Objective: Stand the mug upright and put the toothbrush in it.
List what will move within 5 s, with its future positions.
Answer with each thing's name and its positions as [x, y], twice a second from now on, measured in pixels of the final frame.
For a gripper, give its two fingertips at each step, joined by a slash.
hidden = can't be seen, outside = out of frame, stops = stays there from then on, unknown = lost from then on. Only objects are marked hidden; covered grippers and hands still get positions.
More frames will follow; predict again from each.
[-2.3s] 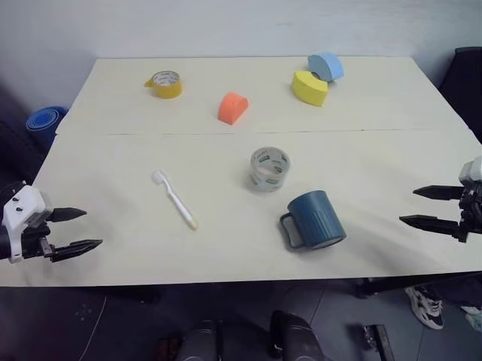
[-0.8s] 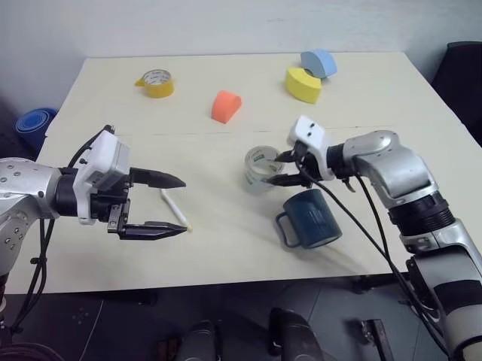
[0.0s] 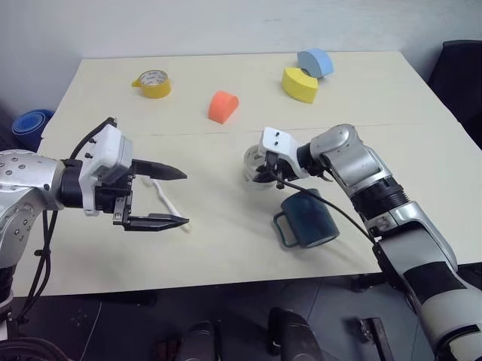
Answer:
clear tape roll: [264, 168] [362, 144] [431, 203] [446, 220] hidden [453, 224] [453, 224] [453, 224] [453, 224] [453, 224] [448, 222]
dark blue mug: [309, 219] [313, 219] [314, 219] [314, 219] [316, 219] [322, 218] [332, 215] [337, 215] [347, 214] [346, 214] [300, 181]
left gripper: [188, 177]/[190, 220] [210, 174]/[209, 219] [240, 164]/[234, 211] [238, 166]/[232, 211] [223, 164]/[220, 207] [218, 165]/[214, 207] [225, 166]/[219, 209] [229, 165]/[222, 210] [234, 166]/[227, 210] [235, 168]/[226, 212] [209, 155]/[209, 197]
right gripper: [255, 169]/[252, 180] [357, 146]/[350, 156] [430, 198]/[418, 205] [441, 198]/[430, 201] [334, 203]/[324, 212] [290, 217]/[281, 229] [300, 221]/[291, 234] [304, 219]/[298, 231] [317, 226]/[313, 241] [318, 223]/[315, 228] [280, 192]/[276, 197]

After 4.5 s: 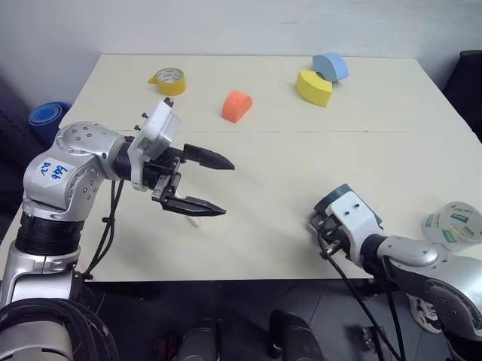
dark blue mug: [346, 214] [300, 181] [264, 156] [263, 160] [263, 160] [267, 161] [270, 162] stops
white toothbrush: [177, 196] [173, 198] [169, 200] [169, 200] [169, 200] [171, 201] [172, 203] [173, 203] [177, 183] [262, 92] [285, 112]
left gripper: [235, 168]/[226, 212] [209, 155]/[209, 197] [188, 144]/[195, 185] [184, 162]/[195, 198] [142, 196]/[172, 208] [156, 194]/[177, 202] [170, 193]/[182, 195] [182, 190]/[187, 188] [181, 172]/[185, 174] [265, 91]/[268, 94] [289, 107]/[292, 111]
right gripper: [318, 223]/[315, 228] [280, 192]/[276, 197] [250, 168]/[245, 173] [253, 183]/[242, 193] [289, 178]/[276, 207] [283, 175]/[269, 208] [277, 172]/[263, 210] [273, 170]/[257, 211] [280, 173]/[266, 215] [323, 161]/[299, 190] [339, 157]/[312, 180]

